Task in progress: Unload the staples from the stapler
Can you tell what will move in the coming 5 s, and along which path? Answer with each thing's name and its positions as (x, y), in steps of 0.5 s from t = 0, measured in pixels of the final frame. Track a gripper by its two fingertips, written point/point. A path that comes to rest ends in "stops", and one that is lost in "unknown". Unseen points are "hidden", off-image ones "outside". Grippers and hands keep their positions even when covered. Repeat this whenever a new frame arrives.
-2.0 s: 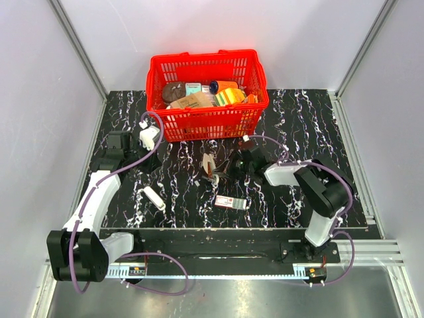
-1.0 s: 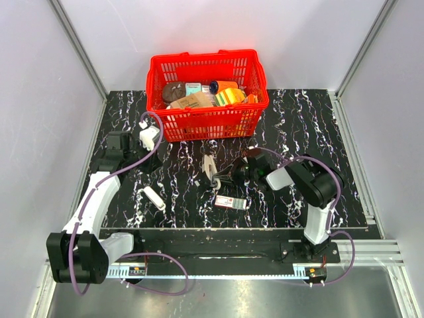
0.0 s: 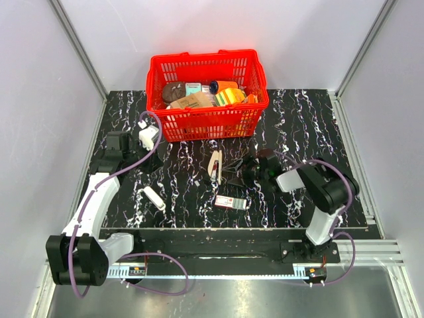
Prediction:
beige stapler: (215, 167) (215, 167) (215, 167) (215, 167) (218, 168) (221, 170) (220, 170) (217, 169) (210, 166) (206, 165) (209, 169)
left gripper: (149, 174)/(163, 165) (149, 174)/(163, 165) (149, 174)/(163, 165) (149, 174)/(163, 165) (148, 174)/(162, 165) (147, 173)/(161, 164) (146, 173)/(160, 163) (147, 173)/(161, 164) (160, 179)/(174, 171) (174, 184)/(188, 178) (173, 184)/(188, 177)
right gripper: (223, 169)/(228, 182) (217, 167)/(228, 175) (209, 168)/(222, 171) (202, 168)/(215, 170) (197, 171)/(210, 172) (198, 174)/(211, 177) (202, 174)/(215, 176) (208, 169)/(219, 173) (209, 159)/(216, 169) (205, 158)/(212, 169) (208, 162)/(216, 175)

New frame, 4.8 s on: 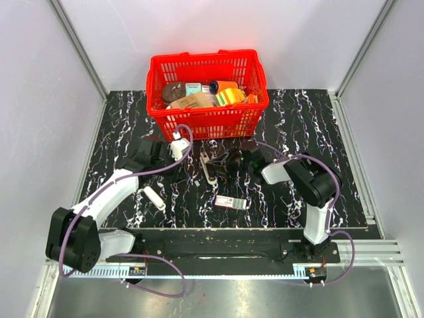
beige stapler: (208, 168) (209, 171) (209, 171) (209, 171) (211, 170) (212, 171) (201, 157) (194, 155) (191, 154) (188, 149) (188, 147)
left gripper: (174, 184)/(189, 178) (172, 184)/(187, 177) (164, 179)/(178, 172) (157, 176)/(172, 167) (157, 176)/(172, 167) (157, 176)/(172, 167) (168, 178)/(182, 172) (177, 181)/(192, 176) (179, 181)/(195, 176) (178, 178)/(192, 174) (174, 178)/(188, 172)
right gripper: (207, 162)/(213, 173) (208, 161)/(219, 176) (203, 160)/(215, 168) (201, 169)/(214, 168) (204, 174)/(217, 171) (206, 175)/(217, 172) (199, 159)/(207, 161) (196, 157)/(202, 161) (192, 157)/(198, 162) (188, 156)/(194, 160) (186, 158)/(193, 162)

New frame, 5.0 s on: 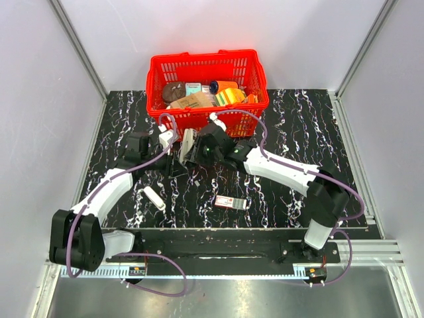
beige stapler: (187, 146) (191, 150) (196, 153) (202, 157) (205, 165) (206, 172) (205, 174) (204, 176) (202, 186) (199, 213) (196, 231)
red and white staple box: (231, 203) (231, 203) (231, 203) (231, 203) (231, 203) (231, 203) (231, 203) (231, 203) (231, 204) (232, 207) (253, 209)
small staple strip: (197, 183) (197, 183) (197, 183) (197, 183) (197, 183) hidden (197, 183) (197, 183) (200, 184) (208, 187) (222, 189)
left gripper: (174, 178)/(188, 172) (173, 176)/(186, 166) (178, 167)/(184, 160) (183, 164)/(184, 157) (187, 164)/(187, 158) (185, 168)/(185, 162) (185, 167)/(181, 157) (184, 169)/(179, 156) (184, 172)/(179, 160) (185, 171)/(180, 158) (180, 161)/(173, 149)
right gripper: (186, 158)/(193, 162) (195, 164)/(200, 168) (203, 173)/(211, 178) (210, 180)/(219, 184) (218, 185)/(227, 190) (225, 193)/(233, 198) (228, 196)/(238, 200) (230, 195)/(240, 199) (230, 187)/(240, 190) (231, 178)/(241, 179) (230, 178)/(241, 180)

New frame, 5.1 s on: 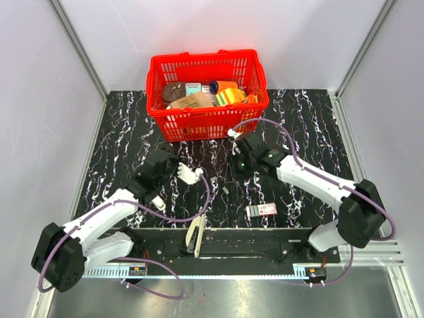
beige stapler: (195, 235) (195, 235) (195, 235) (195, 235) (194, 233) (183, 200) (178, 190) stops
red and white staple box: (261, 210) (257, 209) (257, 209) (257, 209) (257, 209) (257, 209) (257, 209) (257, 209) (257, 209) (253, 209) (239, 212)
left gripper: (178, 158)/(170, 146) (180, 163)/(175, 151) (168, 167)/(170, 156) (155, 170)/(165, 162) (150, 174)/(162, 166) stops
right gripper: (230, 179)/(240, 181) (235, 187)/(246, 186) (219, 204)/(228, 204) (202, 221)/(210, 222) (193, 220)/(201, 221) (184, 191)/(194, 193) (201, 189)/(216, 191) (236, 201)/(253, 202) (241, 204)/(260, 205) (239, 205)/(256, 205) (229, 205)/(241, 205)

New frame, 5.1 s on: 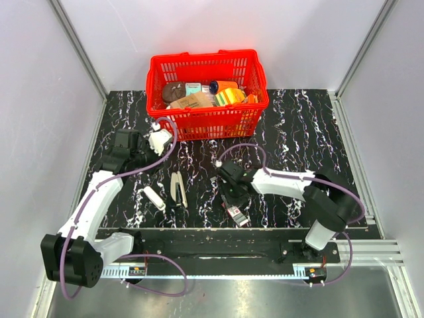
red and white staple box: (235, 213) (229, 211) (228, 205) stops
left gripper: (148, 171)/(160, 164) (147, 169)/(159, 162) (146, 168)/(158, 162) (148, 170)/(159, 163) (158, 175)/(169, 167) (181, 172)/(192, 166) (176, 172)/(187, 166) (157, 171)/(168, 165) (149, 173)/(162, 167) (147, 174)/(160, 168) (146, 175)/(159, 169)
right gripper: (226, 205)/(237, 205) (216, 205)/(226, 204) (211, 205)/(221, 208) (215, 206)/(224, 211) (236, 217)/(243, 222) (235, 213)/(240, 218) (236, 211)/(240, 216) (208, 172)/(217, 182) (213, 183)/(223, 189) (212, 180)/(222, 185) (214, 177)/(220, 182)

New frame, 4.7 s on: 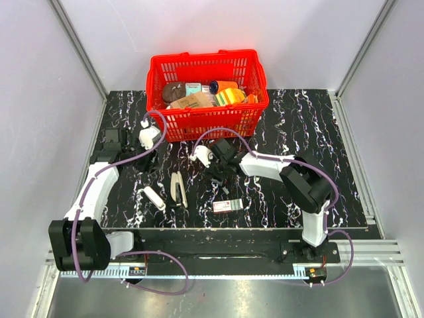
left gripper: (146, 174)/(159, 168) (146, 176)/(159, 170) (146, 177)/(159, 172) (146, 179)/(159, 174) (146, 180)/(159, 175) (146, 180)/(159, 175) (146, 181)/(159, 175) (146, 181)/(159, 175) (159, 182)/(171, 177) (182, 185)/(194, 180) (203, 189)/(215, 186)
right gripper: (212, 178)/(221, 184) (215, 177)/(219, 181) (219, 175)/(224, 178) (233, 200)/(237, 203) (234, 206)/(238, 208) (234, 208)/(238, 209) (231, 205)/(238, 206) (229, 203)/(237, 203) (229, 189)/(238, 190) (242, 176)/(252, 178) (251, 173)/(263, 175)

